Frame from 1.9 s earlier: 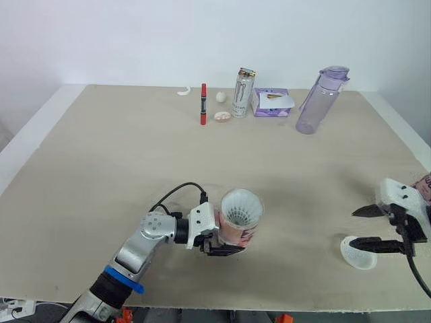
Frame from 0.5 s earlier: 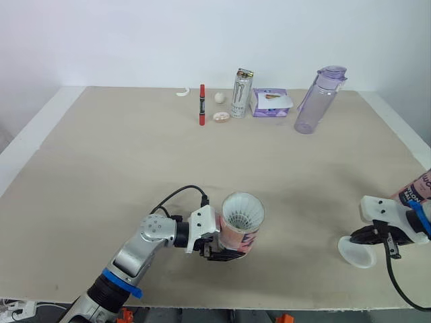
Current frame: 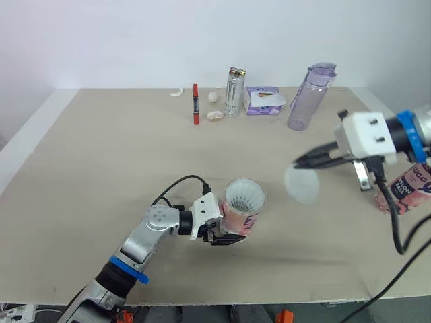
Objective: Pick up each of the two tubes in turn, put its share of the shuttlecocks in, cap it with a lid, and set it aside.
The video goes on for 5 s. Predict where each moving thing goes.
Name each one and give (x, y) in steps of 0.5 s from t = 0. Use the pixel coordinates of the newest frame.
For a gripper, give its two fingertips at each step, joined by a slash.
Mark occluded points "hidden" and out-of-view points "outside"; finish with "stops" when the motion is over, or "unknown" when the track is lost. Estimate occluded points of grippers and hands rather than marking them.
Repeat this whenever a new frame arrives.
white round plastic lid: (302, 183) (261, 188) (257, 189) (253, 190) (250, 190) (250, 190) (249, 190) (248, 190) (247, 189) (244, 187) (236, 176)
pink shuttlecock tube: (241, 210) (245, 205) (245, 205) (244, 205) (244, 205) (244, 205) (243, 205) (242, 205) (241, 205) (238, 203) (232, 192)
left gripper: (246, 237)/(240, 209) (248, 233)/(241, 205) (247, 233)/(241, 205) (246, 233)/(240, 205) (246, 233)/(240, 205) (246, 233)/(240, 205) (245, 233)/(239, 204) (244, 233)/(238, 204) (243, 232)/(237, 203) (240, 229)/(234, 201) (234, 220)/(228, 190)
right gripper: (294, 168)/(293, 162) (249, 173)/(247, 168) (245, 175)/(243, 170) (240, 177)/(238, 172) (239, 178)/(235, 172) (241, 179)/(235, 167) (243, 178)/(236, 164) (244, 174)/(241, 165) (246, 170)/(246, 165) (276, 166)/(278, 162) (257, 236)/(260, 211)

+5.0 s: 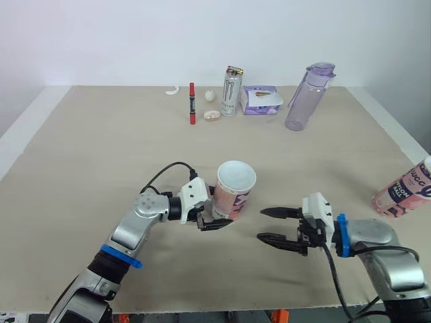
white round plastic lid: (236, 176) (235, 176) (223, 177) (213, 174) (213, 173) (213, 175) (252, 169) (370, 154) (377, 152) (362, 151) (368, 166)
pink shuttlecock tube: (232, 192) (232, 192) (220, 193) (212, 191) (212, 190) (213, 190) (247, 185) (351, 175) (356, 174) (343, 173) (348, 187)
left gripper: (234, 220)/(228, 190) (214, 225)/(209, 194) (202, 228)/(194, 197) (201, 230)/(192, 199) (204, 228)/(195, 197) (204, 229)/(195, 197) (207, 228)/(198, 197) (220, 226)/(210, 193) (221, 223)/(210, 190) (221, 225)/(211, 190) (222, 221)/(211, 188)
right gripper: (257, 236)/(260, 211) (228, 223)/(236, 197) (210, 223)/(221, 196) (201, 219)/(212, 192) (197, 215)/(208, 189) (196, 215)/(208, 190) (225, 206)/(242, 185) (317, 182)/(345, 175) (322, 179)/(350, 173) (307, 183)/(336, 174) (308, 201)/(337, 191)

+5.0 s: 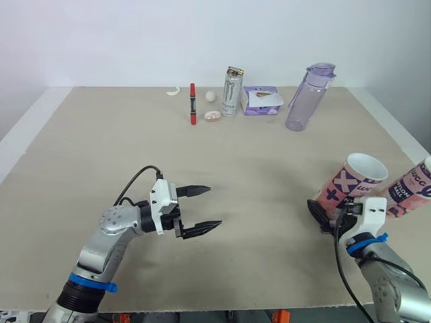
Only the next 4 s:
white round plastic lid: (368, 166) (363, 165) (358, 163) (354, 161) (351, 161) (349, 160) (346, 159) (348, 160) (350, 161)
pink shuttlecock tube: (348, 187) (344, 185) (340, 183) (335, 182) (333, 181) (331, 180) (329, 179) (331, 180) (333, 181)
right gripper: (308, 201)/(337, 191) (305, 198)/(333, 189) (301, 196)/(330, 187) (298, 194)/(327, 185) (298, 193)/(326, 185) (297, 193)/(326, 184) (297, 192)/(326, 184) (299, 200)/(328, 194) (302, 208)/(330, 204)

